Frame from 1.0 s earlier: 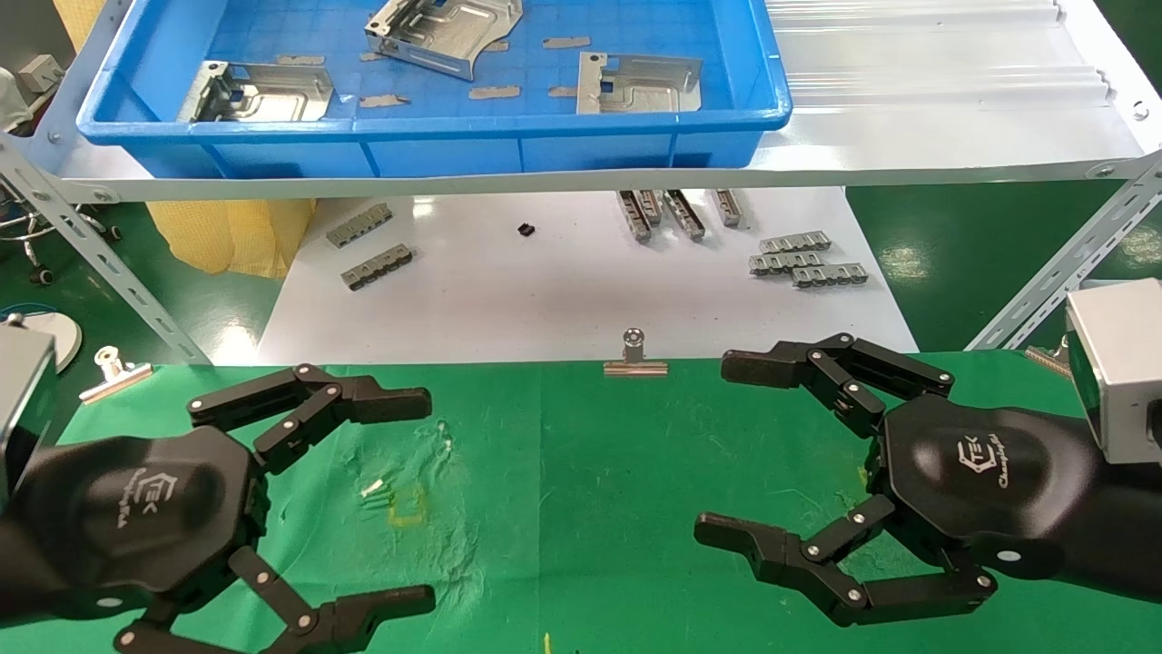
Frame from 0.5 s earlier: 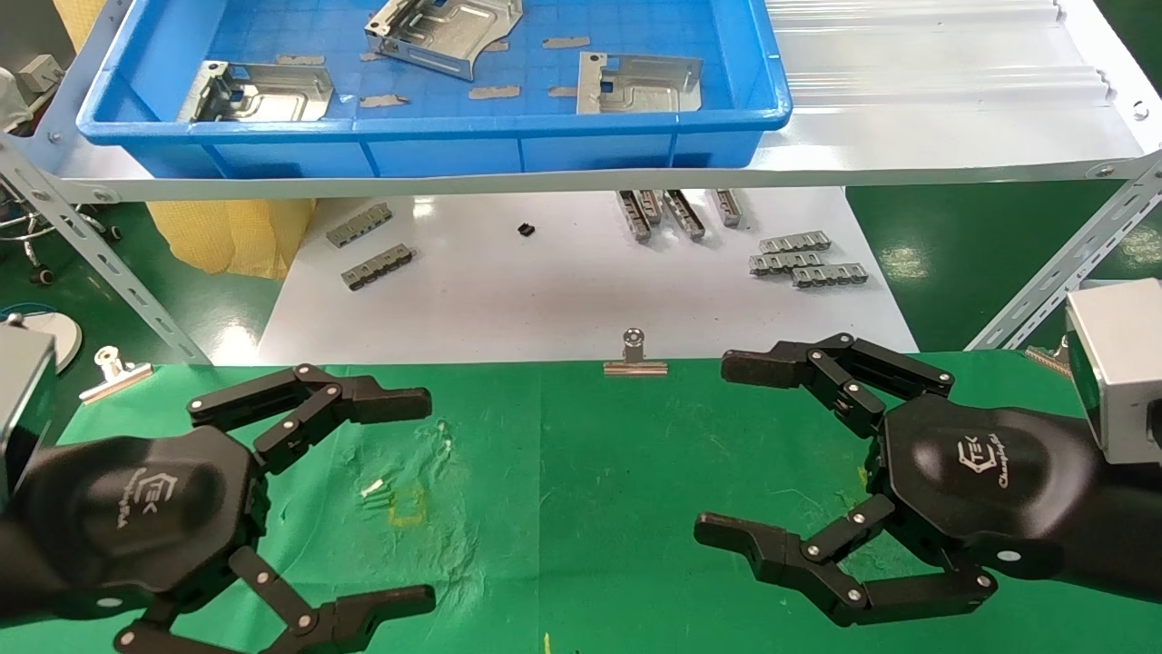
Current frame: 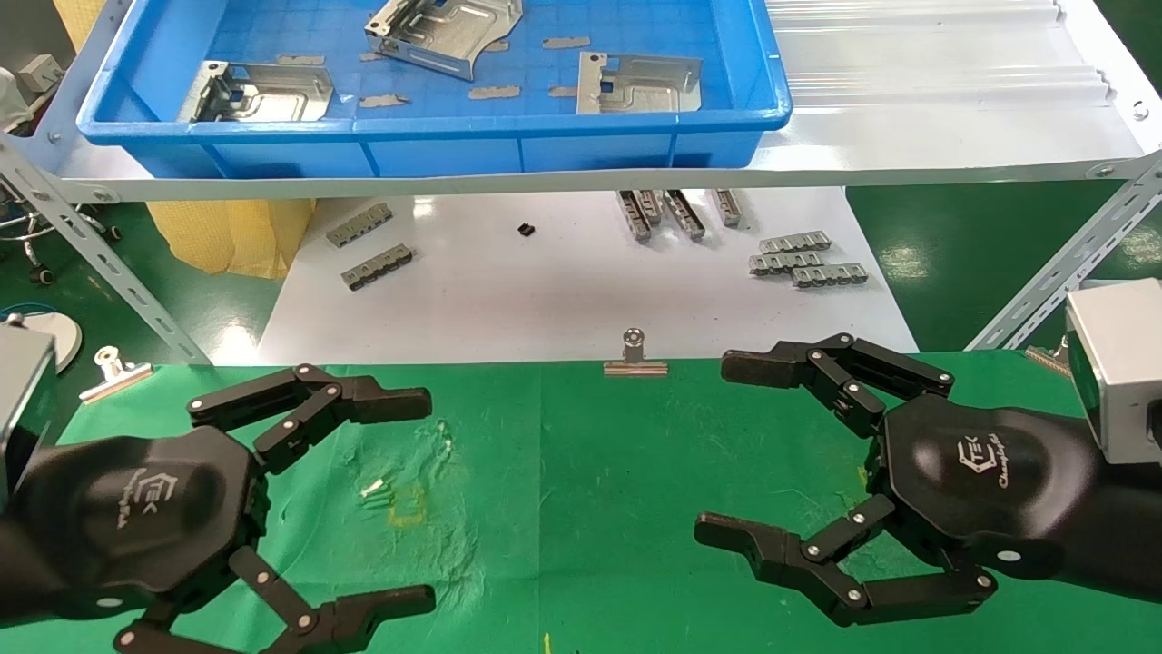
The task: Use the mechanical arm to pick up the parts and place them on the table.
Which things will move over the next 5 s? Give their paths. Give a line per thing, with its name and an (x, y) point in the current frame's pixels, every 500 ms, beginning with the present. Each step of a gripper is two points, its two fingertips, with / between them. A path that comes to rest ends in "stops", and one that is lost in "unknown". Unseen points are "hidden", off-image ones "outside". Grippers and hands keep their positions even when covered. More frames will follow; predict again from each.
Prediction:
stamped metal plate with curved cutout: (445, 29) (445, 29) (445, 29) (445, 29) (445, 29) (445, 29) (445, 29) (445, 29) (445, 29) (440, 15) (436, 0)
robot's left gripper: (429, 573)/(425, 412) (429, 573)/(425, 412) (429, 573)/(425, 412) (429, 574)/(425, 412) (439, 453)/(422, 311) (451, 35)/outside outside (435, 4)/outside outside outside outside
robot's right gripper: (709, 522)/(722, 359) (706, 519)/(720, 361) (694, 495)/(705, 375) (682, 455)/(688, 403) (681, 434)/(683, 422) (681, 432)/(682, 424) (681, 432)/(682, 424) (681, 442)/(684, 414) (687, 477)/(696, 387) (702, 511)/(715, 365) (708, 522)/(722, 360)

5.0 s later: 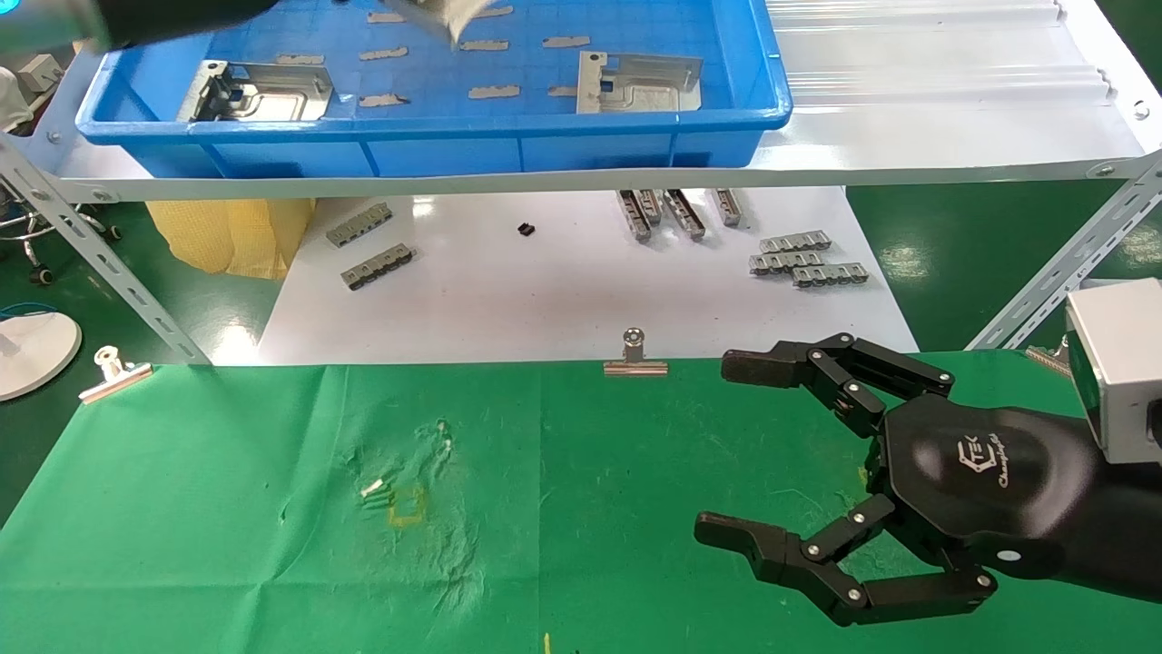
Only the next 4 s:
stamped metal plate with curved cutout: (436, 0) (432, 262) (396, 511) (389, 522) (405, 511) stops
robot's left gripper: outside (442, 110)/(437, 94) (420, 428)/(422, 413) (409, 455)/(410, 442) (420, 452)/(422, 436) (427, 437)/(423, 399) (424, 442)/(412, 374) (434, 443)/(417, 356) (439, 447)/(419, 349)

